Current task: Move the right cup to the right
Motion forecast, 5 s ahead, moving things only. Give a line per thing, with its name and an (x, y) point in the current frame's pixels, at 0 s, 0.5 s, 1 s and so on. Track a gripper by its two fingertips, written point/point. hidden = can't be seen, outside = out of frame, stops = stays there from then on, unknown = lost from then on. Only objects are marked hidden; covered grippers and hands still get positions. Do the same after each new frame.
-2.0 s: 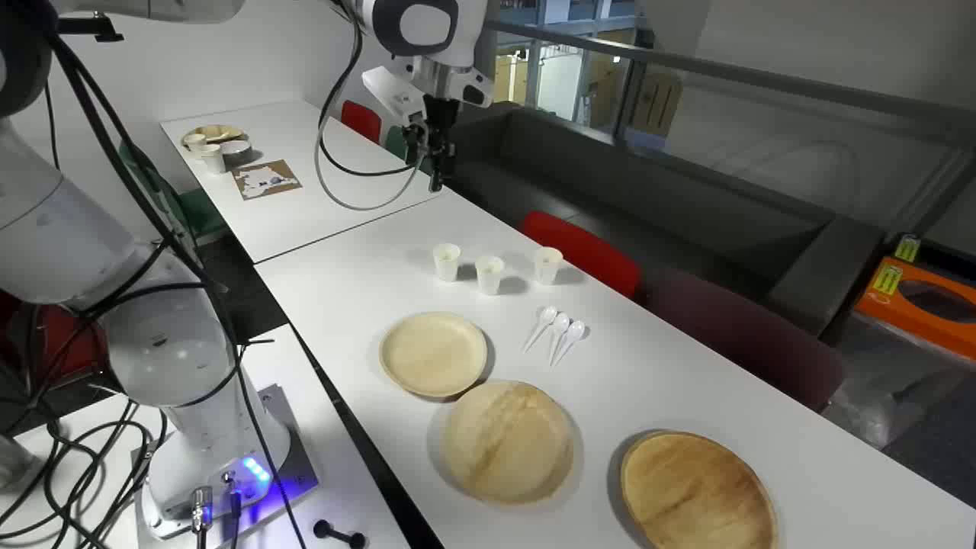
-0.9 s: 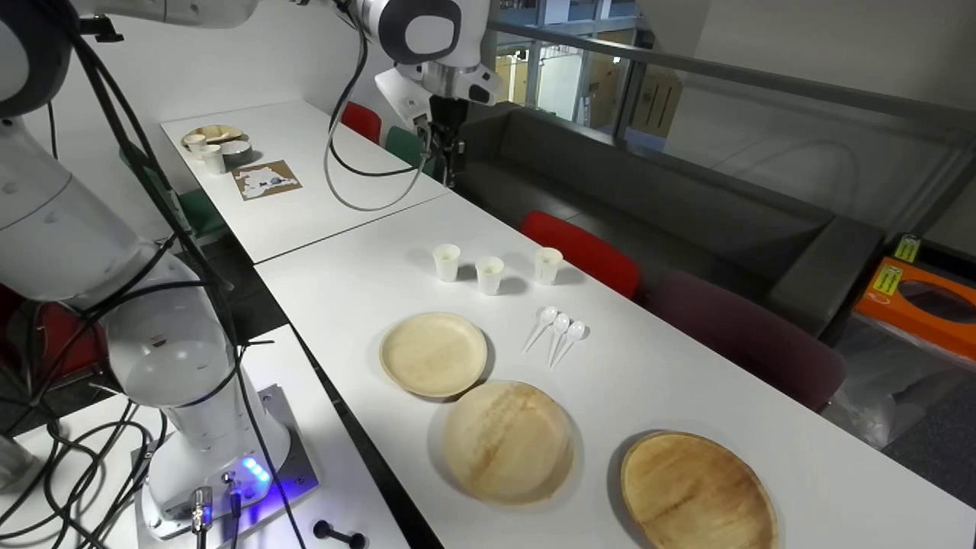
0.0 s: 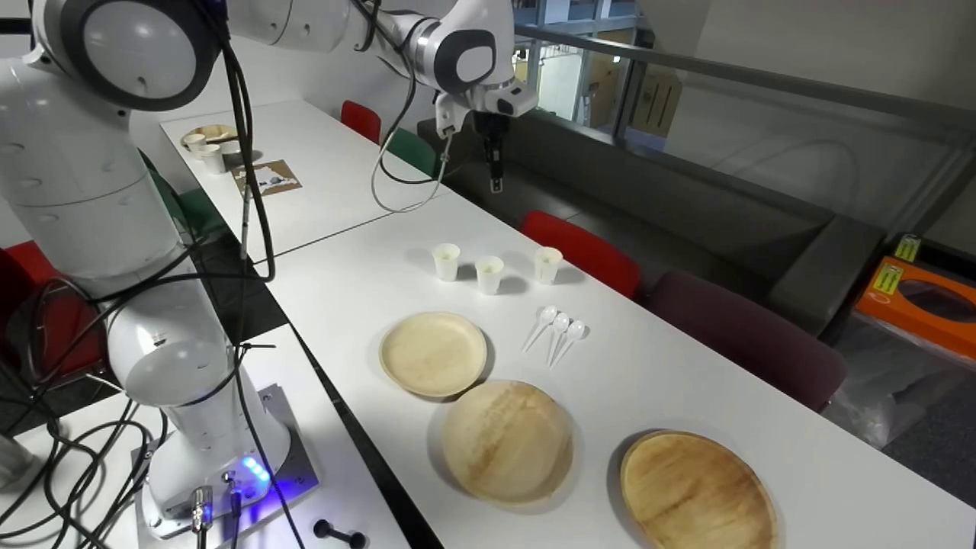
gripper: (499, 192)/(494, 170) (498, 191)/(493, 169) (505, 204)/(500, 183) (513, 236)/(507, 218) (504, 255)/(495, 238) (503, 256)/(494, 238) (499, 265)/(488, 249) (498, 279)/(485, 263) (502, 282)/(488, 266) (504, 286)/(490, 270) (505, 291)/(490, 275)

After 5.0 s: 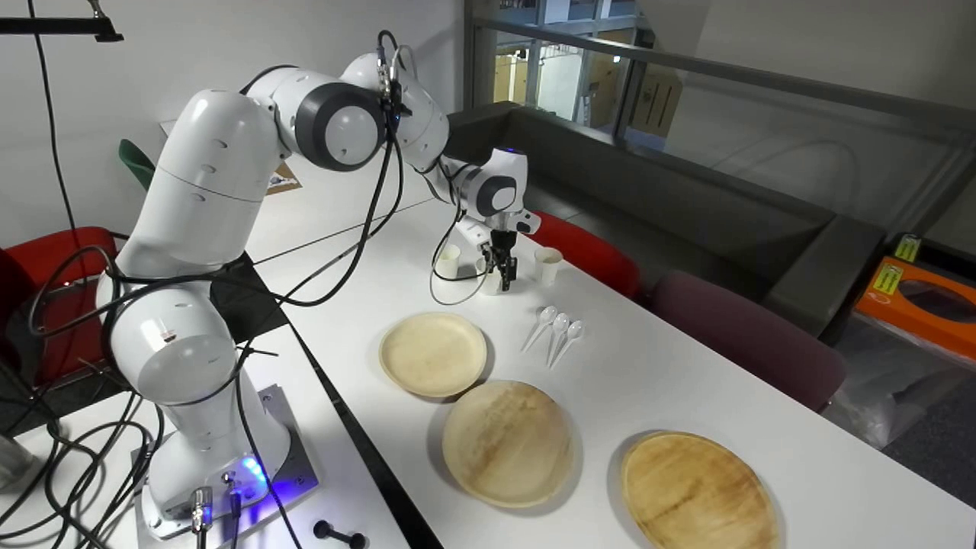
white paper cup: (490, 274) (490, 274) (491, 281) (495, 281) (511, 282) (529, 294) (548, 317) (568, 343) (586, 369) (596, 383) (596, 385)
gripper: (505, 291)/(490, 275) (503, 291)/(492, 279) (498, 287)/(496, 285) (502, 283)/(501, 282) (518, 285)/(517, 284) (536, 297)/(536, 296) (552, 317)/(551, 315) (573, 348)/(573, 347) (589, 376)/(589, 375) (599, 392)/(599, 390) (600, 395)/(600, 393)

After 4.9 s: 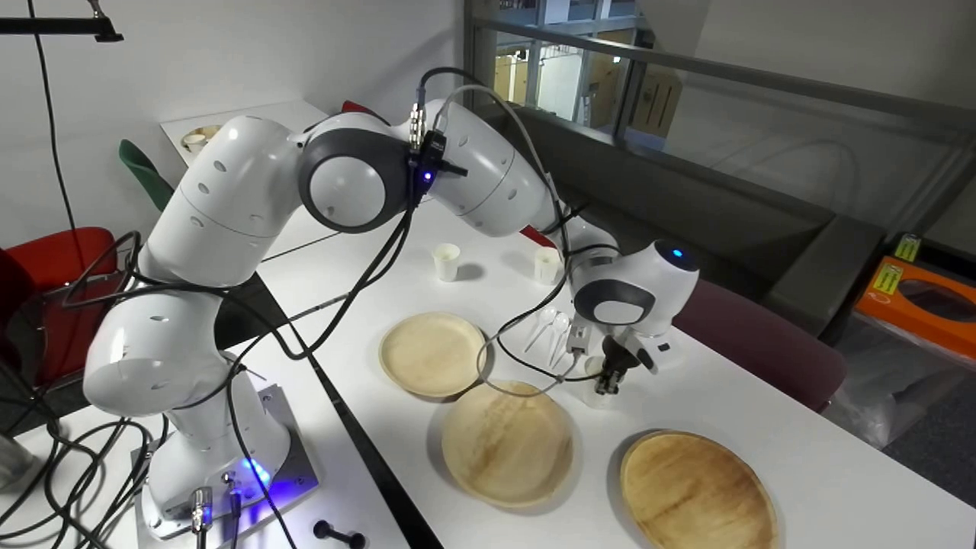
white paper cup: (596, 384) (596, 387) (593, 391) (589, 395) (584, 400) (586, 405) (589, 413) stops
gripper: (600, 394)/(600, 393) (600, 399)/(600, 397) (598, 403)/(599, 401) (590, 408)/(590, 407) (586, 413)/(587, 411) (588, 417)/(588, 416) (593, 427)/(593, 425) (595, 429)/(596, 427) (594, 447)/(599, 431) (595, 455)/(605, 419) (607, 441)/(615, 402)

